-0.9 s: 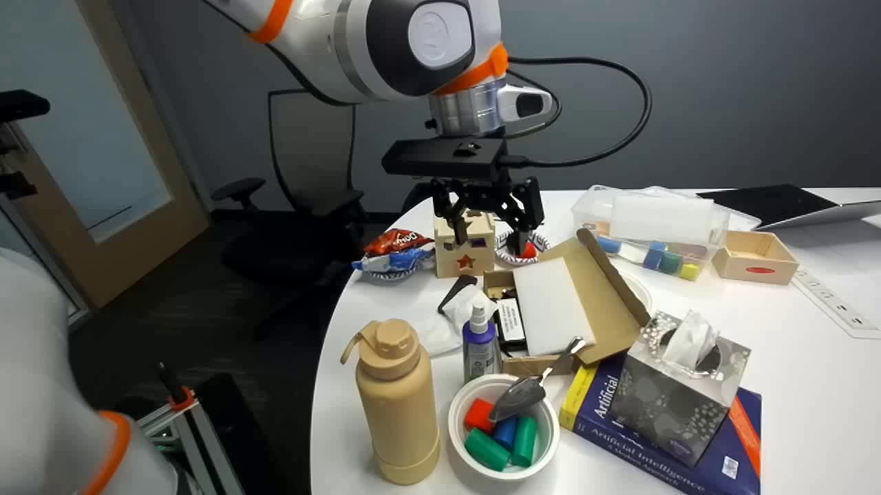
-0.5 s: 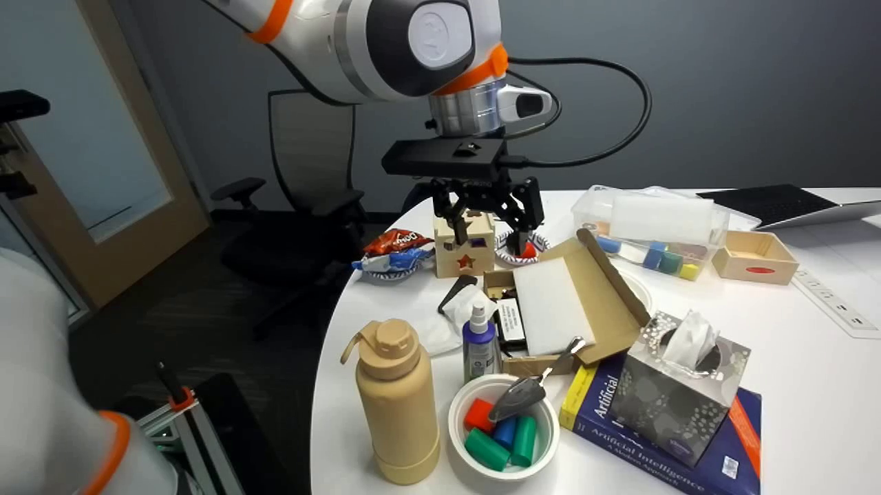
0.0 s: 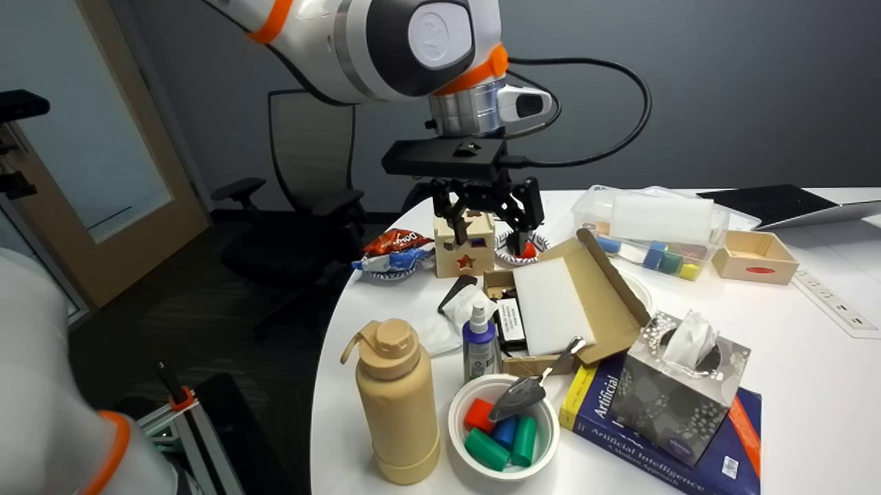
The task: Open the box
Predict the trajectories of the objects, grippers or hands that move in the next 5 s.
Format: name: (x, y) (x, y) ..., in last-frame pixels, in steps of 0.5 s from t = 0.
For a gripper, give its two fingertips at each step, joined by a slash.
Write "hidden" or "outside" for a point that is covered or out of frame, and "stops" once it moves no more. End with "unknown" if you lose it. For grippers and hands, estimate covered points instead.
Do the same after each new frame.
gripper: (520, 253)/(465, 244) (502, 217)/(450, 215) (481, 166)/(435, 174) (494, 164)/(452, 171) (477, 180)/(439, 185) (477, 199)/(440, 201) (478, 209)/(442, 208) (477, 213)/(443, 210) (481, 216)/(447, 212) stops

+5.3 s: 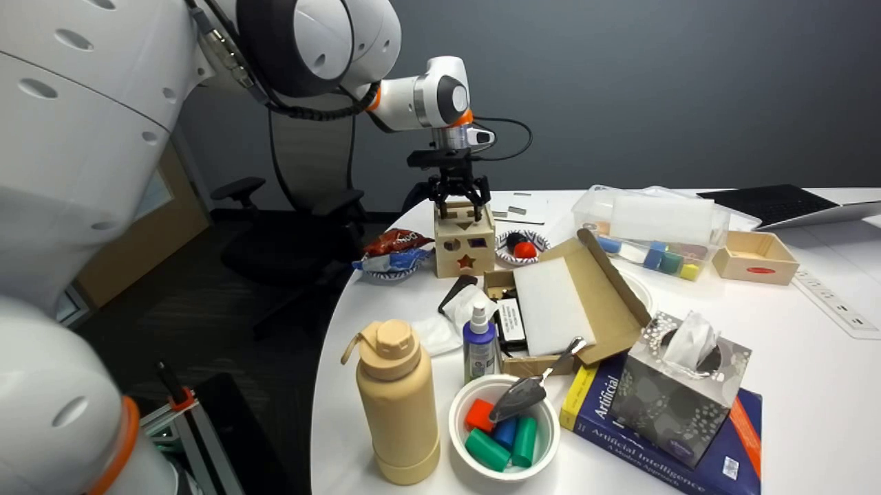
gripper: (478, 220)/(447, 219) (480, 224)/(449, 222) (481, 228)/(451, 225) (484, 226)/(454, 221) (483, 227)/(454, 220) (481, 231)/(455, 224) (483, 238)/(457, 230) (483, 245)/(458, 237) (481, 250)/(456, 241) (476, 255)/(453, 246) (473, 258)/(453, 249)

